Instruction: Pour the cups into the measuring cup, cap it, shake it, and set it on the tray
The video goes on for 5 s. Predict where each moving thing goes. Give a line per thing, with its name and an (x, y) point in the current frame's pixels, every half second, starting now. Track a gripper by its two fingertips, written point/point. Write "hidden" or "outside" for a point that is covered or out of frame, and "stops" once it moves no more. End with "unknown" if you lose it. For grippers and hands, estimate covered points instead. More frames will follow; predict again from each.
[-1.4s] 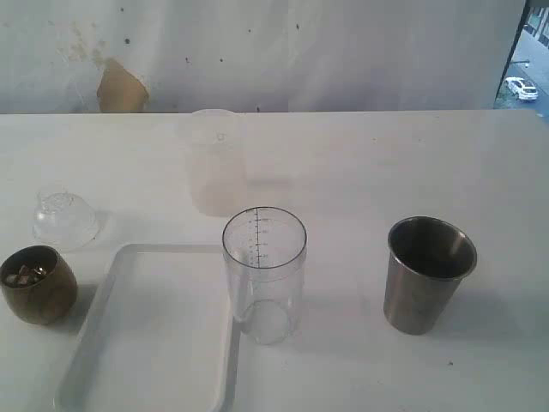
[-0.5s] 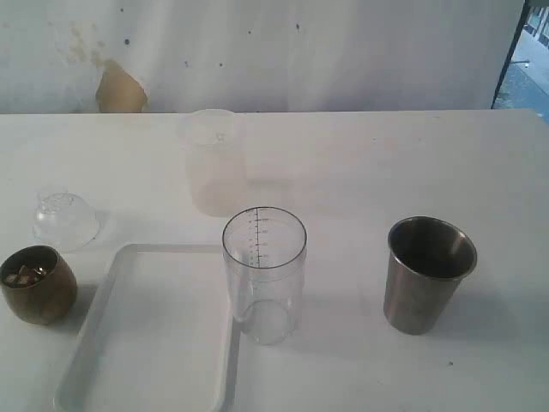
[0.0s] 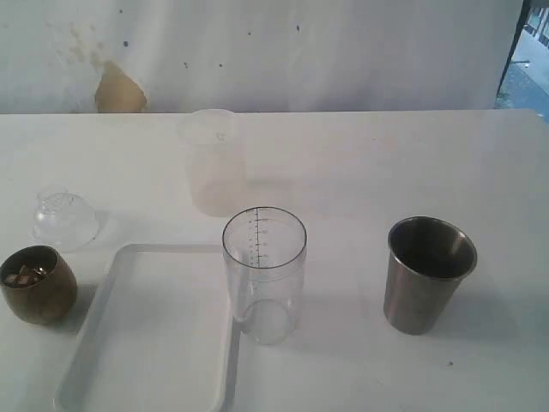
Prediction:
brown wooden cup: (39, 285) (39, 285) (39, 285) (39, 285) (39, 285) (39, 285) (39, 285) (39, 285) (37, 284) (37, 284) (44, 273)
brown and gold pieces: (28, 279) (28, 279) (28, 279) (28, 279) (28, 279) (28, 279) (28, 279) (28, 279) (28, 279) (28, 279) (36, 267)
robot's left gripper: outside outside outside outside outside/(11, 242) outside/(53, 281) outside/(73, 294) (14, 284)/(87, 296) (26, 274)/(95, 282) (25, 269)/(95, 276) (38, 263)/(105, 268)

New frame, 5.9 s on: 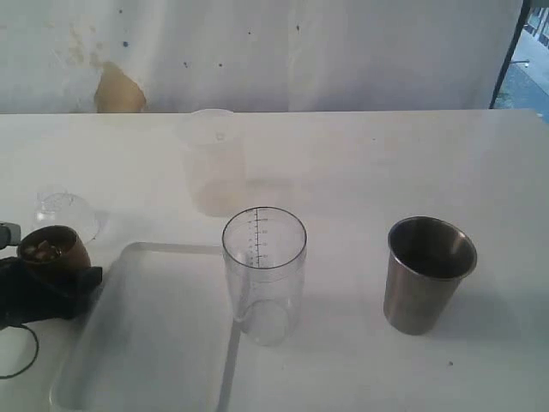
brown wooden cup: (55, 263) (59, 211) (77, 165) (114, 158) (151, 160) (185, 153) (204, 130) (226, 134) (244, 139) (245, 147) (248, 152)
brown and gold pieces: (45, 255) (48, 205) (65, 159) (105, 152) (145, 154) (180, 148) (198, 125) (220, 131) (238, 138) (243, 147) (246, 155)
robot's left gripper: (60, 263)/(107, 271) (63, 221)/(110, 234) (90, 154)/(131, 167) (133, 159)/(167, 179) (161, 160)/(199, 191) (195, 148)/(229, 192) (214, 121)/(249, 163) (248, 121)/(279, 166) (254, 119)/(277, 175) (256, 118)/(272, 179) (263, 113)/(269, 180)

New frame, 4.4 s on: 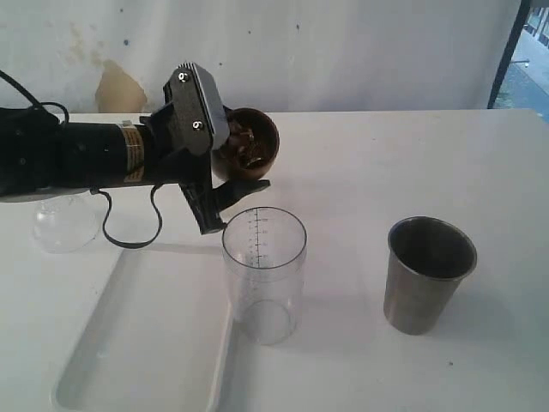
brown wooden cup: (244, 146) (247, 151) (250, 156) (253, 161) (256, 164) (259, 167) (260, 163) (263, 161) (264, 162) (264, 165) (265, 168)
brown and gold pieces: (242, 146) (245, 154) (249, 161) (252, 168) (254, 174) (257, 180) (257, 184) (260, 198) (262, 266) (264, 296) (266, 309)
robot's left gripper: (255, 118)/(273, 179) (260, 115)/(268, 181) (275, 110)/(272, 177) (281, 110)/(269, 174) (287, 109)/(272, 171) (294, 114)/(276, 175) (297, 111)/(273, 161) (308, 110)/(281, 151) (309, 113)/(281, 148) (315, 113)/(282, 134) (308, 122)/(280, 146)

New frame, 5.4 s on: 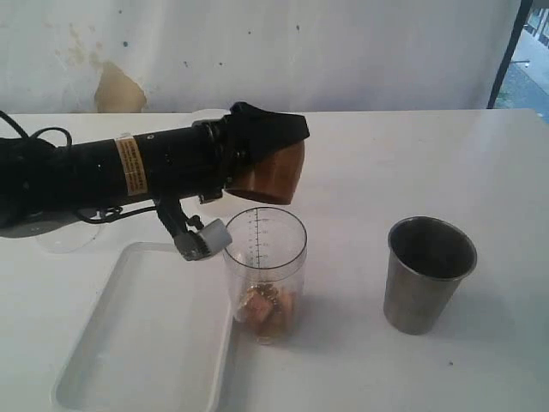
brown wooden cup: (268, 165) (277, 139) (280, 142) (283, 171) (272, 179) (267, 165) (264, 152) (260, 142) (250, 116) (230, 65) (169, 58)
robot's left gripper: (311, 121)/(282, 145) (299, 60)/(297, 125) (304, 70)/(291, 123) (331, 131)/(294, 148) (318, 134)/(283, 154) (302, 105)/(273, 137) (295, 106)/(271, 142) (284, 95)/(265, 137) (249, 61)/(292, 132) (226, 52)/(277, 97) (82, 31)/(141, 47)

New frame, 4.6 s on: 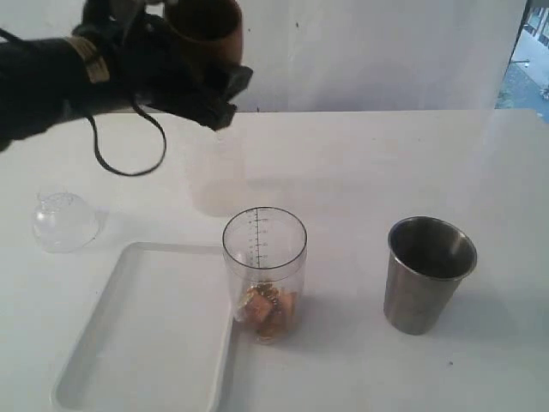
brown wooden cup: (202, 33) (156, 67) (110, 100) (102, 145) (101, 163) (103, 165) (104, 172) (105, 180) stops
clear domed shaker lid: (65, 221) (65, 221) (65, 221) (60, 226) (54, 227) (44, 231) (40, 232) stops
robot's left gripper: (193, 31)/(248, 68) (57, 34)/(117, 46) (104, 107)/(151, 111) (103, 151)/(146, 151) (107, 166)/(149, 169) (104, 170)/(145, 171) (108, 171)/(158, 179) (100, 166)/(155, 175) (61, 112)/(126, 116) outside/(35, 85) outside

